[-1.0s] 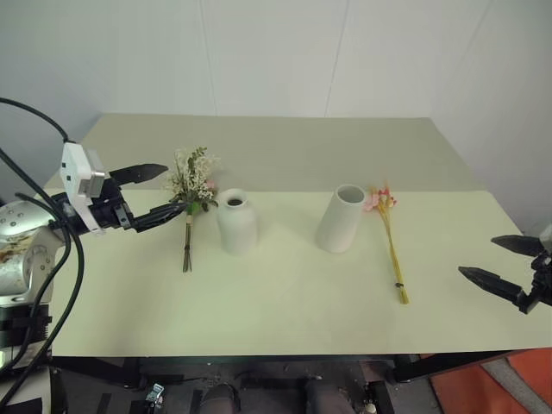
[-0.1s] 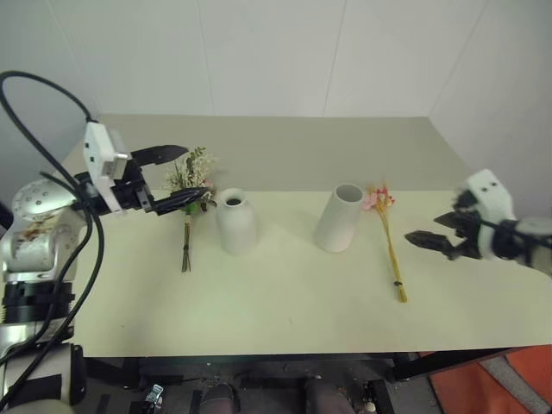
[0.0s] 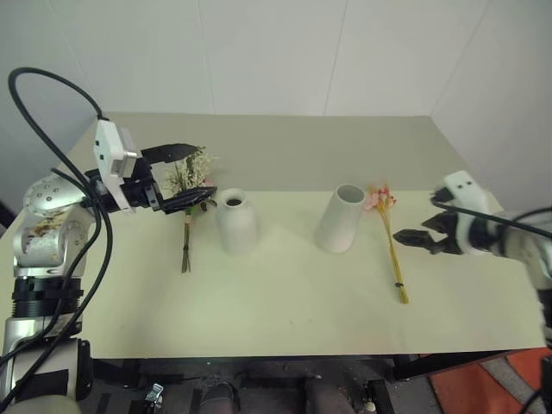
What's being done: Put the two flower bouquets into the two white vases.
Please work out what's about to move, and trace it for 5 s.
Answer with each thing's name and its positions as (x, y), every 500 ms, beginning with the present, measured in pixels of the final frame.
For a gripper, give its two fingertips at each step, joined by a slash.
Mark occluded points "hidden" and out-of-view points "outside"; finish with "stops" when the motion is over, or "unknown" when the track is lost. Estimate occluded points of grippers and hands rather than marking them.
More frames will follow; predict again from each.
yellow wheat bouquet with pink flowers: (387, 235) (390, 233) (417, 197) (480, 73) (436, 75) (404, 90) (355, 135) (354, 136) (357, 135) (359, 135) (365, 135)
pink rose bouquet with white sprigs: (191, 200) (191, 200) (191, 200) (191, 200) (191, 200) (191, 200) (191, 200) (191, 200) (191, 200) (199, 198) (145, 57)
left gripper: (199, 149)/(217, 188) (214, 159)/(230, 200) (213, 163)/(230, 203) (208, 165)/(225, 204) (205, 168)/(223, 207) (204, 171)/(221, 210) (194, 159)/(216, 198) (185, 180)/(189, 185) (183, 210)/(205, 219) (191, 217)/(202, 222) (160, 90)/(166, 92)
right gripper: (392, 235)/(421, 224) (378, 238)/(400, 229) (405, 203)/(414, 201) (456, 96)/(464, 99) (415, 95)/(423, 98) (384, 112)/(392, 115) (342, 181)/(373, 174) (401, 214)/(433, 191) (405, 231)/(435, 202) (409, 235)/(440, 205) (406, 239)/(436, 210)

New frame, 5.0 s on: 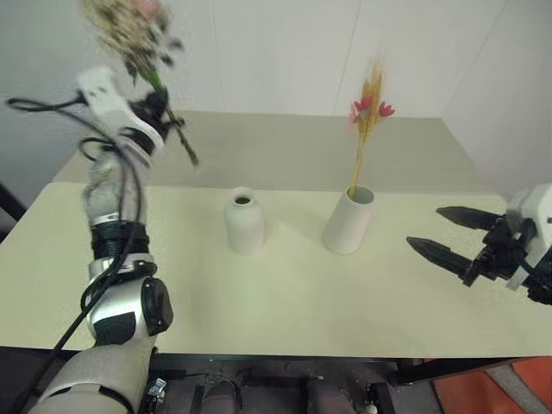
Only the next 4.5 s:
pink rose bouquet with white sprigs: (145, 57) (175, 62) (206, 66) (218, 75) (212, 75) (234, 95) (236, 107) (230, 126) (224, 145) (222, 156)
left gripper: (160, 90)/(166, 92) (193, 95)/(198, 97) (225, 100)/(231, 102) (234, 113)/(241, 115) (228, 108)/(235, 111) (242, 137)/(251, 143) (237, 152)/(253, 167) (202, 168)/(219, 190) (166, 183)/(185, 214) (134, 188)/(154, 224)
right gripper: (406, 239)/(436, 210) (398, 246)/(426, 217) (389, 253)/(417, 225) (388, 254)/(416, 226) (388, 256)/(416, 227) (388, 258)/(416, 230) (391, 264)/(416, 233) (397, 262)/(423, 232) (403, 261)/(429, 232) (411, 258)/(438, 229)

